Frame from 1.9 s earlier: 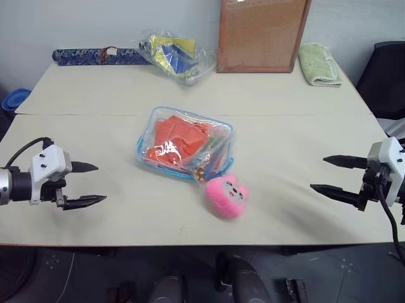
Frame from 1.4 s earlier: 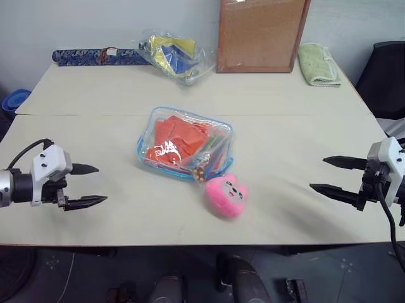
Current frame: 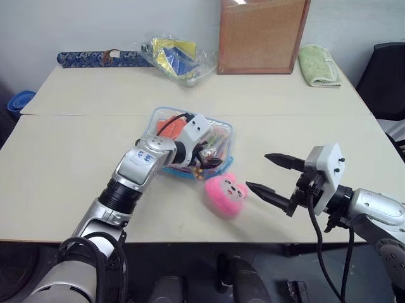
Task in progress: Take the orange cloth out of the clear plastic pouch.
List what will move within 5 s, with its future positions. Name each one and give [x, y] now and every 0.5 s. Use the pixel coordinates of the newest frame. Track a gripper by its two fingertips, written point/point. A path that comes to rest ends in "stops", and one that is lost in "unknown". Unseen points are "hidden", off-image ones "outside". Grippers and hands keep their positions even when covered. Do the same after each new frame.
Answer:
clear plastic pouch with blue trim: [186, 143] [186, 143] [181, 143] [189, 143] [189, 143] [189, 143] [190, 142] [190, 144] [186, 151] [182, 157] [182, 157]
orange cloth: [187, 145] [187, 145] [182, 145] [190, 145] [190, 145] [189, 145] [190, 144] [190, 146] [186, 151] [182, 157] [182, 157]
small bag of colorful sticks: [209, 155] [200, 148] [134, 119] [59, 154] [59, 155] [56, 156] stops
left gripper: [214, 145]/[223, 162] [206, 143]/[205, 161] [142, 114]/[140, 137] [66, 151]/[66, 170] [89, 109]/[111, 136] [136, 134]/[138, 161] [155, 149]/[154, 166] [155, 160]/[156, 168] [152, 169]/[156, 182] [150, 179]/[156, 197] [158, 176]/[162, 196]
right gripper: [264, 155]/[246, 182] [259, 153]/[242, 182] [245, 149]/[232, 181] [229, 151]/[221, 184] [230, 151]/[222, 184] [241, 151]/[228, 182] [246, 155]/[232, 184] [249, 160]/[234, 189] [252, 168]/[236, 194] [255, 175]/[238, 199] [243, 202]/[233, 212]

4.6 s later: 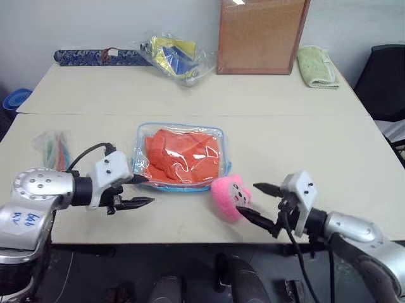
clear plastic pouch with blue trim: [182, 157] [182, 157] [184, 158] [182, 158] [182, 158] [185, 158] [184, 158] [182, 157] [182, 156] [224, 151] [218, 172]
orange cloth: [182, 157] [182, 157] [183, 158] [182, 158] [182, 158] [184, 158] [184, 158] [182, 157] [182, 156] [222, 153] [217, 174]
pink plush keychain: [230, 198] [228, 201] [213, 206] [209, 205] [210, 205] [213, 203] [215, 205] [215, 206] [213, 205] [159, 182] [120, 200]
left gripper: [149, 180]/[155, 199] [161, 175]/[164, 196] [170, 169]/[173, 190] [196, 173]/[199, 191] [214, 187]/[201, 208] [208, 196]/[196, 214] [201, 200]/[198, 205] [202, 202]/[199, 207] [199, 199]/[196, 204] [143, 173]/[140, 178] [100, 189]/[99, 196]
right gripper: [253, 184]/[235, 206] [240, 206]/[232, 213] [227, 209]/[223, 215] [221, 197]/[216, 218] [235, 174]/[230, 198] [241, 169]/[239, 189] [230, 162]/[230, 183] [218, 172]/[221, 181] [218, 177]/[221, 179] [260, 177]/[263, 180] [269, 188]/[273, 195]

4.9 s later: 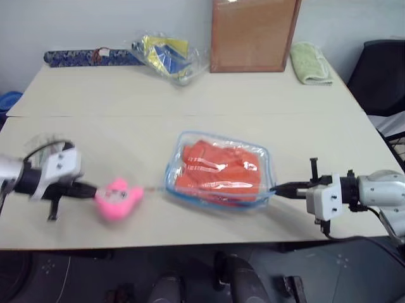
clear plastic pouch with blue trim: [220, 171] [213, 176] [212, 177] [212, 177] [213, 177] [215, 176] [216, 177] [228, 170] [236, 162] [239, 161] [239, 159]
orange cloth: [218, 173] [213, 177] [212, 177] [212, 177] [213, 177] [215, 177] [217, 177] [227, 171] [233, 162] [234, 160] [234, 158]
pink plush keychain: [117, 200] [130, 201] [132, 202] [132, 203] [133, 204] [132, 206] [135, 205] [150, 196] [166, 192] [173, 189] [175, 188]
small bag of colorful sticks: [49, 160] [51, 159] [52, 158] [54, 157] stops
left gripper: [98, 189]/[96, 194] [110, 189]/[110, 204] [125, 182]/[126, 204] [157, 173]/[149, 195] [173, 175]/[163, 197] [175, 188]/[171, 196] [175, 192]/[174, 195] [189, 173]/[190, 178] [203, 168]/[206, 173] [211, 171]/[213, 176] [213, 171]/[216, 176]
right gripper: [270, 189]/[273, 193] [269, 186]/[271, 207] [268, 181]/[266, 213] [262, 177]/[253, 209] [260, 181]/[249, 214] [260, 184]/[250, 218] [262, 184]/[251, 218] [261, 180]/[249, 213] [252, 179]/[243, 203] [248, 172]/[240, 193] [244, 171]/[238, 184]

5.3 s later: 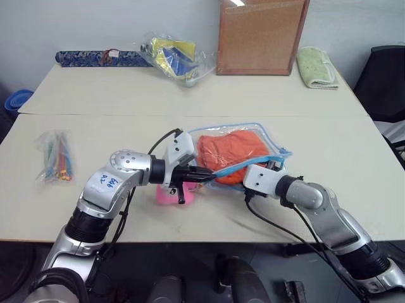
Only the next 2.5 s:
clear plastic pouch with blue trim: [239, 157] [240, 155] [240, 153] [230, 145] [220, 149] [222, 155]
orange cloth: [234, 157] [238, 158] [239, 183] [270, 201] [336, 176] [343, 176]
pink plush keychain: [177, 189] [181, 188] [183, 184] [184, 178] [190, 192] [192, 200]
left gripper: [213, 171]/[216, 176] [213, 164]/[216, 169] [204, 150]/[206, 154] [189, 141]/[190, 145] [190, 165]/[191, 169] [190, 164]/[193, 184]
right gripper: [242, 170]/[237, 179] [245, 174]/[244, 179] [252, 196]/[251, 199] [287, 209]/[287, 212] [345, 191]/[344, 194] [357, 189]/[340, 205]

